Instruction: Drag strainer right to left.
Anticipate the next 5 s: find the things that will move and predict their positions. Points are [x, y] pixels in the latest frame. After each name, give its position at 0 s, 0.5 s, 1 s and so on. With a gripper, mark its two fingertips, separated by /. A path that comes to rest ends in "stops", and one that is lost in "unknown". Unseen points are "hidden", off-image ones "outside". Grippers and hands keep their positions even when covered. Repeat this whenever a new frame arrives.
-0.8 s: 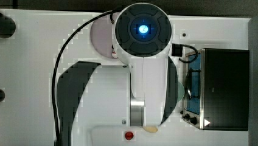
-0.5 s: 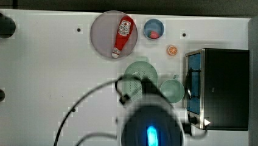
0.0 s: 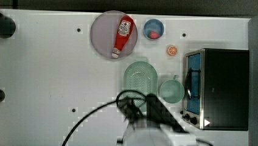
green oval strainer: [141, 86] [141, 86] [141, 86] [140, 86] [139, 86] [128, 85] [116, 87] [100, 88] [89, 86] [80, 86] [70, 87]
gripper: [149, 128]/[130, 104] [140, 108]/[131, 90] [133, 94]/[129, 76] [129, 96]/[127, 80] [126, 96]/[125, 80] [115, 97]/[113, 80] [103, 97]/[102, 81] [90, 95]/[90, 79] [80, 94]/[80, 78] [67, 92]/[67, 76] [52, 95]/[53, 79]

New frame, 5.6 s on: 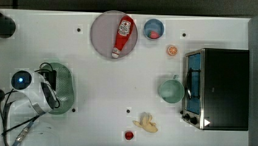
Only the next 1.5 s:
gripper: [49, 96]/[50, 80] [46, 94]/[46, 78] [56, 94]/[51, 77] [111, 64]/[99, 40]

